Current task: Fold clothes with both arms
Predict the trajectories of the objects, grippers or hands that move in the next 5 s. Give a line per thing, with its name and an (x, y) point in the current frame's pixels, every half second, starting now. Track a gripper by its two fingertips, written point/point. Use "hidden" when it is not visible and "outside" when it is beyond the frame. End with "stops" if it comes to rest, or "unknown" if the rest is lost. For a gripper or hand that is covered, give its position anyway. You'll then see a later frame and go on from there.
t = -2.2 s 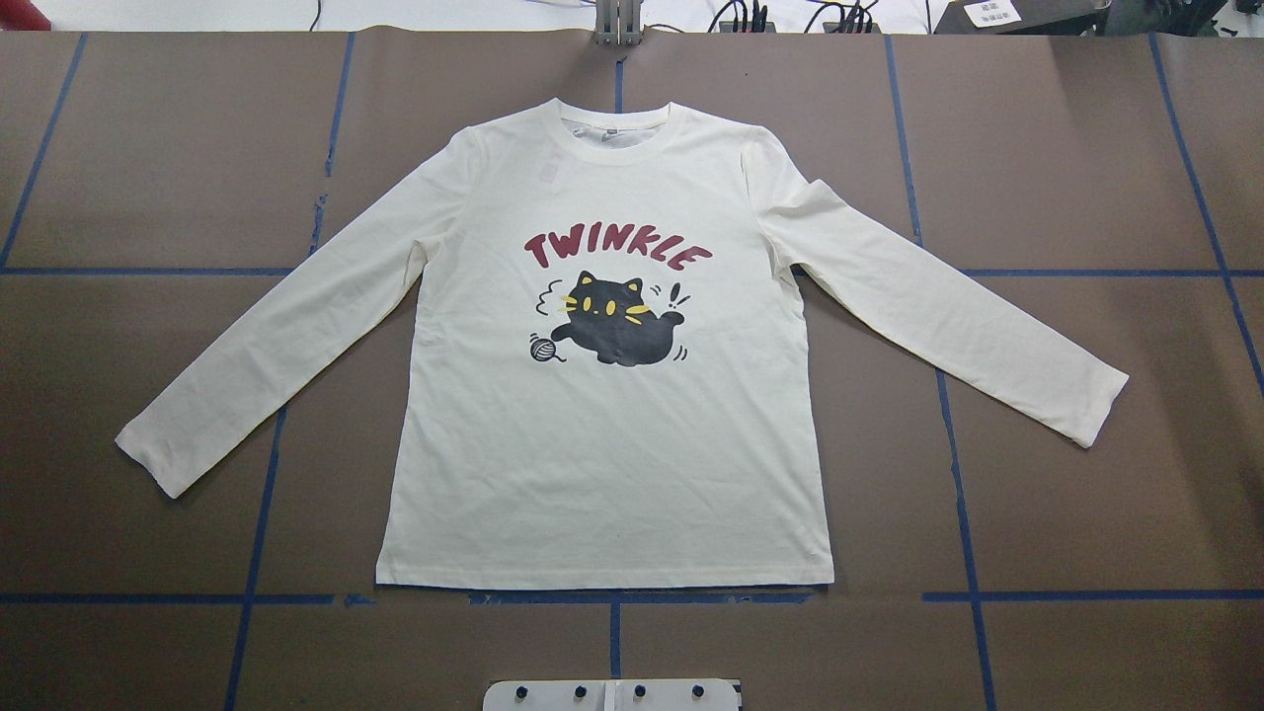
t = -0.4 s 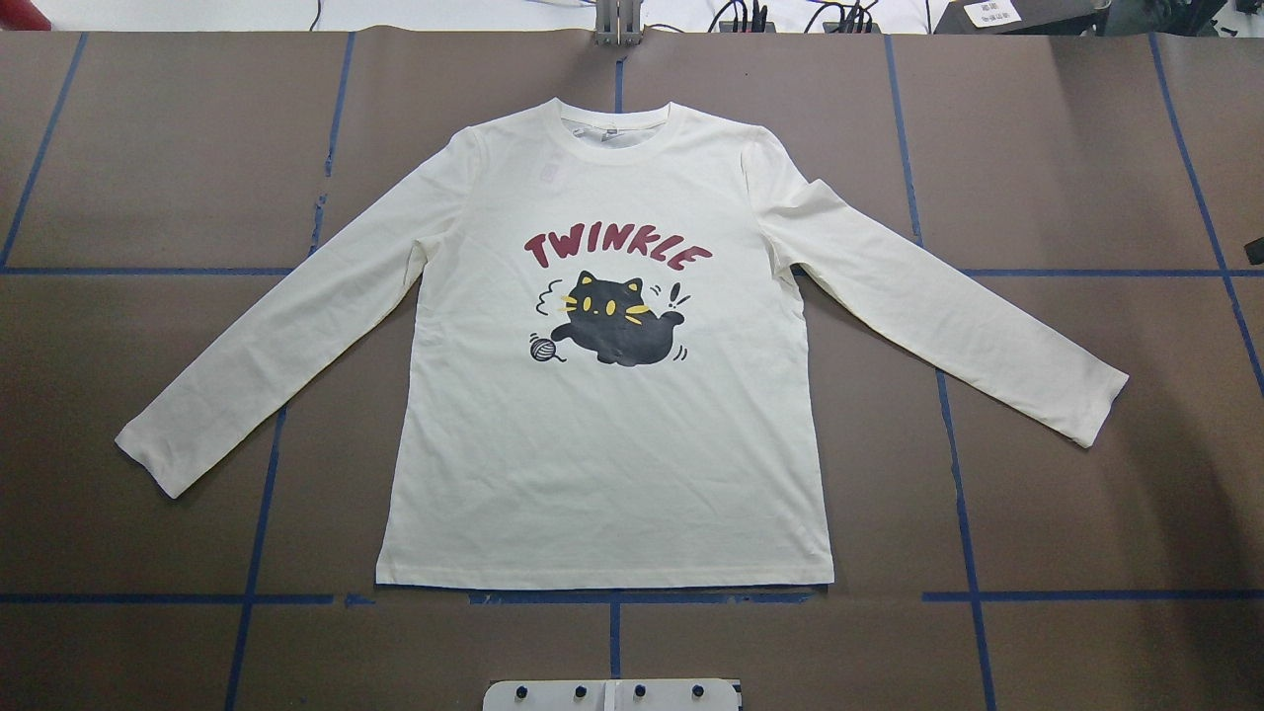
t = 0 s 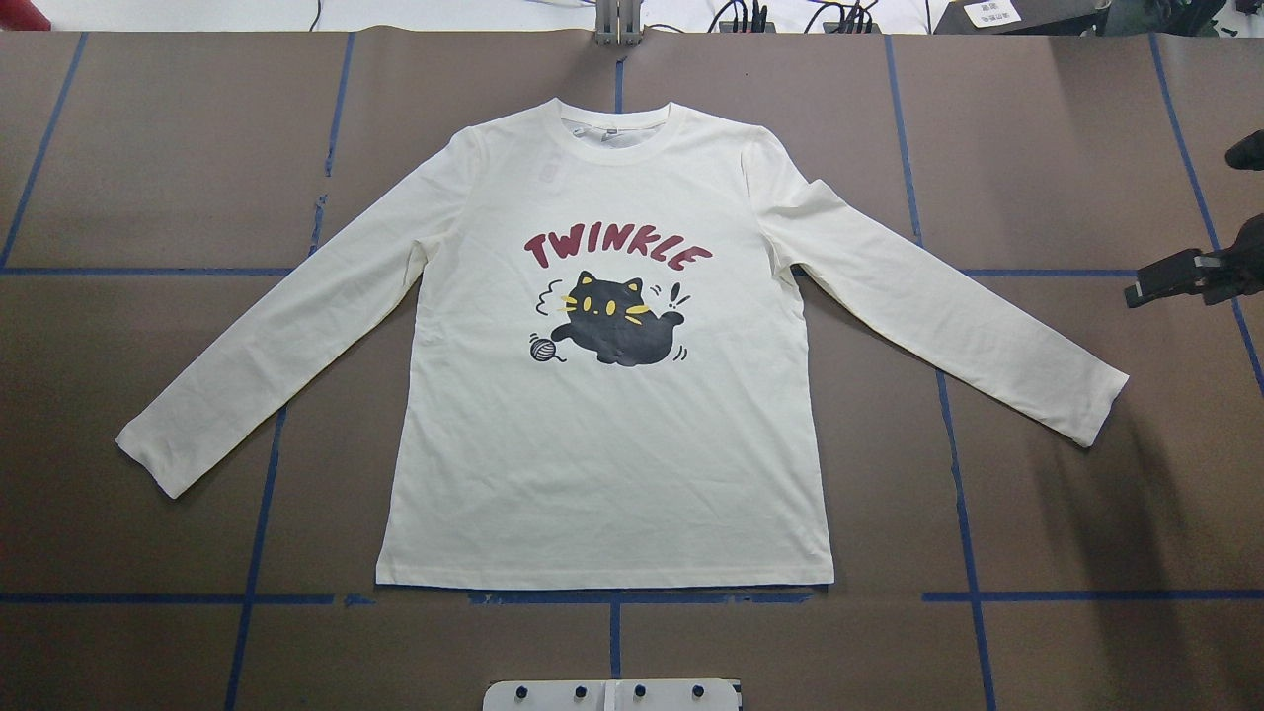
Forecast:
white long-sleeve cat shirt: (612, 346) (612, 346) (612, 346) (612, 346) (612, 346) (612, 346) (614, 346) (610, 345) (597, 342) (579, 338) (568, 340)
robot's right gripper: (1130, 300)/(1202, 297) (1087, 374)/(1156, 374) (1088, 396)/(1158, 397) (1080, 406)/(1149, 407) (1075, 413)/(1141, 413) (1078, 414)/(1127, 414) (1086, 410)/(1095, 410) (1071, 387)/(1073, 387) (959, 299)/(960, 299) (775, 146)/(777, 146) (552, 92)/(554, 92)

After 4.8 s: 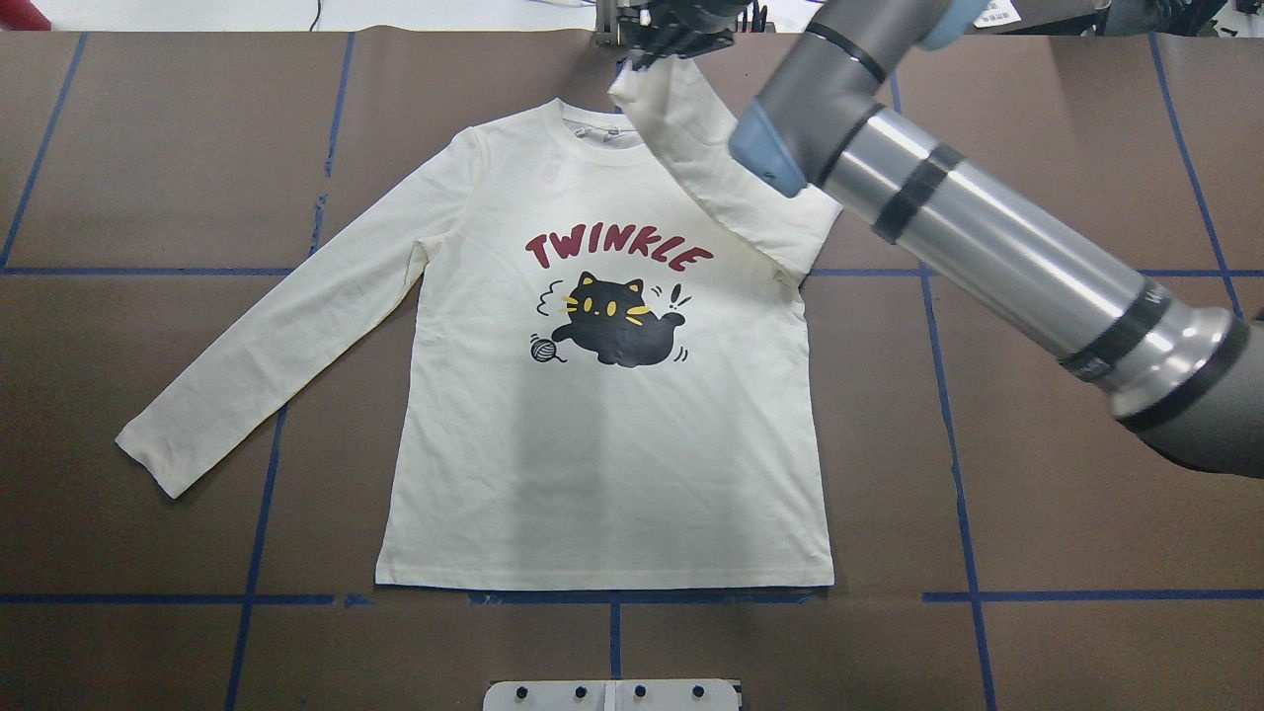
robot's left gripper: outside outside outside outside outside outside (10, 306)/(88, 278) (124, 434)/(193, 395) (126, 466)/(194, 426) (109, 475)/(176, 436) (110, 480)/(177, 442)
robot's right gripper: (638, 71)/(640, 71) (483, 190)/(485, 190) (459, 221)/(461, 221) (422, 191)/(451, 192) (398, 164)/(477, 178) (511, 156)/(587, 170) (688, 125)/(765, 133) (813, 116)/(890, 118) stops

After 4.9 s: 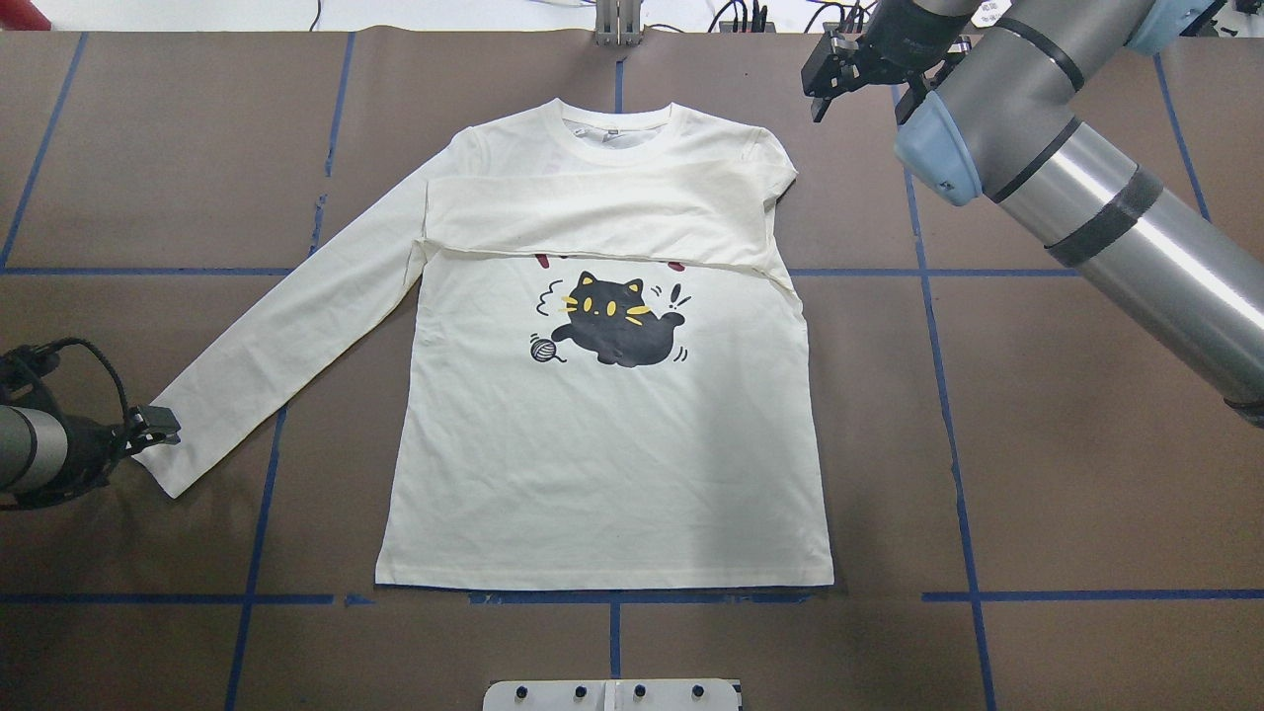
white long-sleeve cat shirt: (567, 350) (567, 350) (567, 350) (568, 350) (569, 350) (570, 350) (573, 349) (582, 343) (593, 342) (606, 342) (610, 345)
robot's left gripper: (109, 480)/(176, 441) (115, 485)/(179, 450) (129, 485)/(180, 454) (142, 482)/(184, 456) (159, 475)/(183, 461) (182, 463)/(183, 463) (202, 410)/(203, 409) (248, 268)/(249, 267) (382, 146)/(384, 145) (567, 22)/(569, 21) (696, 58)/(697, 57)
robot's right gripper: (816, 118)/(893, 119) (816, 119)/(893, 120) (816, 119)/(893, 120) (818, 119)/(894, 120) (821, 121)/(897, 122) (823, 122)/(899, 123) (864, 139)/(940, 141) (939, 187)/(1015, 190) (1009, 230)/(1087, 232) (1026, 236)/(1105, 238) (1026, 236)/(1105, 237)

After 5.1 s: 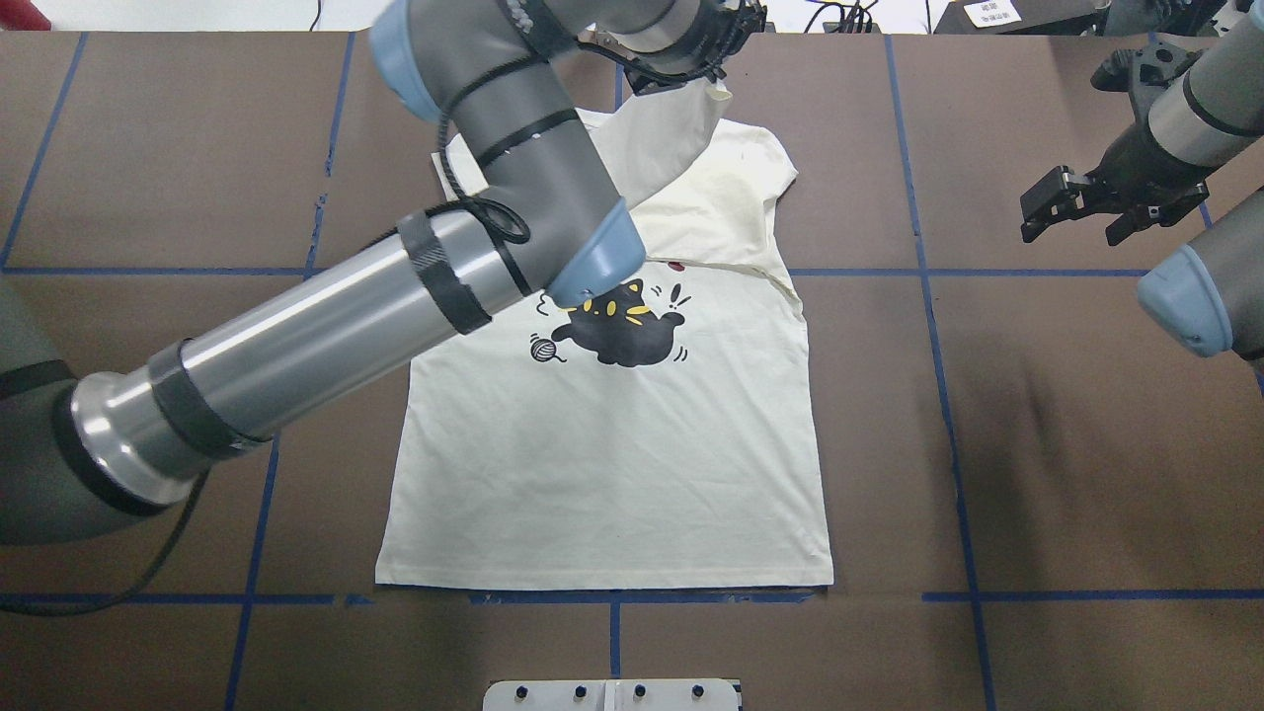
robot's left gripper: (712, 71)/(713, 70) (752, 158)/(775, 144) (696, 185)/(765, 155) (547, 213)/(616, 198) (383, 239)/(457, 243) (347, 239)/(422, 249) (348, 234)/(423, 244) (347, 233)/(422, 242) (346, 235)/(422, 244) (353, 309)/(428, 305) (380, 502)/(456, 482)
robot's right gripper: (1026, 236)/(1104, 238) (1024, 234)/(1102, 236) (996, 235)/(1074, 238) (897, 302)/(974, 312) (844, 431)/(917, 445) (796, 534)/(871, 547) (793, 570)/(864, 582) (808, 575)/(844, 581) (823, 575)/(825, 575) (820, 551)/(822, 552) (809, 541)/(811, 541)

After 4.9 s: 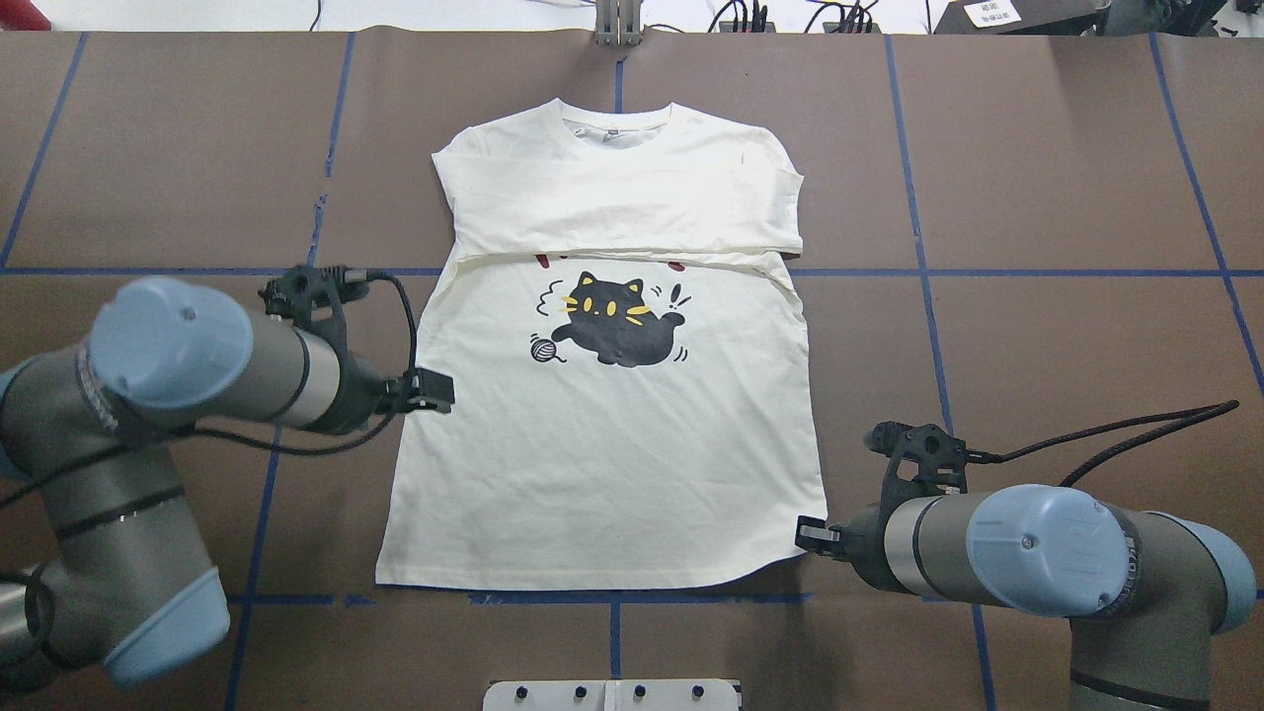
white long-sleeve cat shirt: (608, 350) (608, 350) (608, 350) (608, 348) (608, 348) (605, 349) (604, 350) (623, 423) (629, 454) (627, 405) (622, 353)
robot's left gripper: (379, 480)/(454, 462) (365, 573)/(438, 548) (348, 580)/(414, 557) (355, 585)/(412, 564) (373, 583)/(405, 571) (395, 577)/(397, 576) (393, 578)/(394, 577) (399, 650)/(401, 649) (399, 700)/(401, 699) (382, 595)/(384, 594) (377, 433)/(379, 432)
robot's right gripper: (811, 541)/(812, 542) (804, 538)/(805, 539) (802, 535)/(804, 536) (804, 532)/(806, 533) (808, 527)/(810, 527) (812, 523)/(814, 524) (836, 532)/(838, 532) (892, 615)/(894, 616) (904, 650)/(906, 651) (892, 499)/(894, 500) (859, 326)/(860, 327)

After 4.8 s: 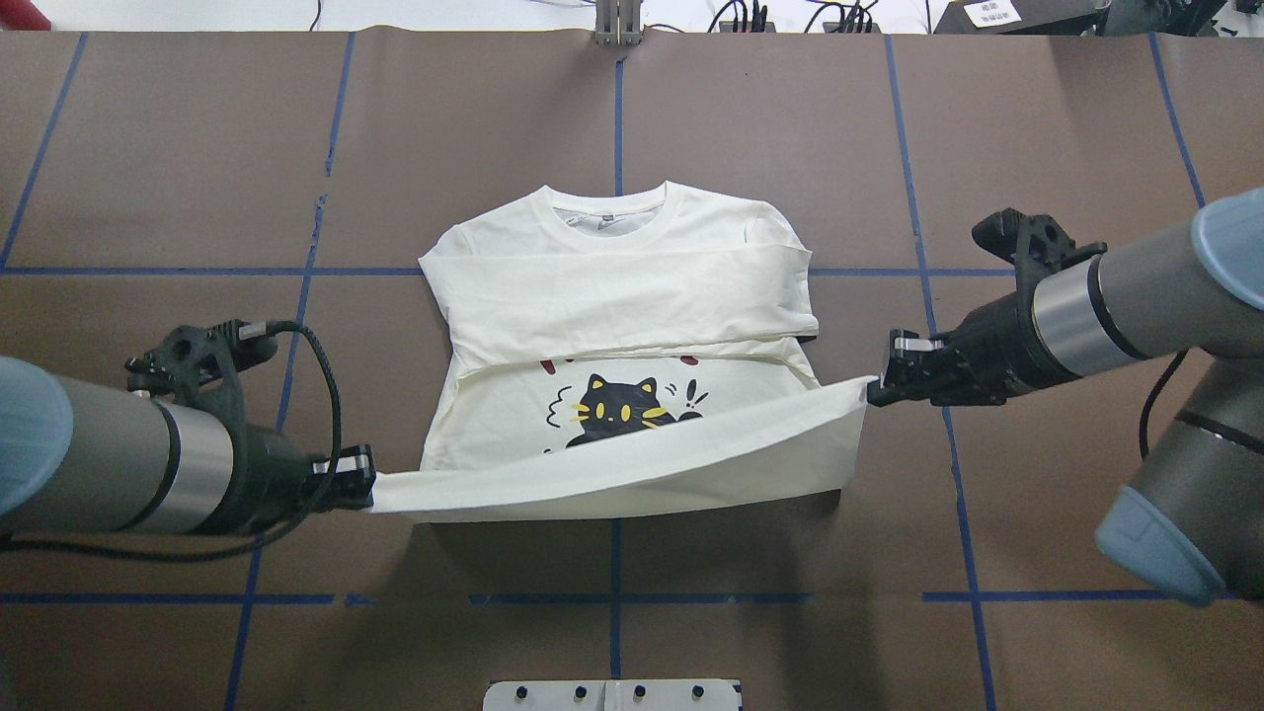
white long-sleeve cat shirt: (624, 361) (619, 340) (613, 318) (613, 308) stops
robot's left gripper: (367, 500)/(370, 499) (382, 346)/(384, 345) (393, 247)/(395, 246) (393, 234)/(394, 233) (405, 223)/(407, 223) (410, 222)/(412, 221) (396, 226)/(429, 213) (388, 222)/(445, 199) (389, 223)/(458, 195) stops
robot's right gripper: (869, 396)/(871, 397) (830, 241)/(832, 241) (788, 184)/(790, 185) (805, 180)/(806, 181) (804, 176)/(805, 177) (797, 181)/(800, 182) (782, 177)/(812, 188) (757, 205)/(821, 227) (775, 321)/(840, 335) (780, 358)/(842, 369) (800, 374)/(813, 376)

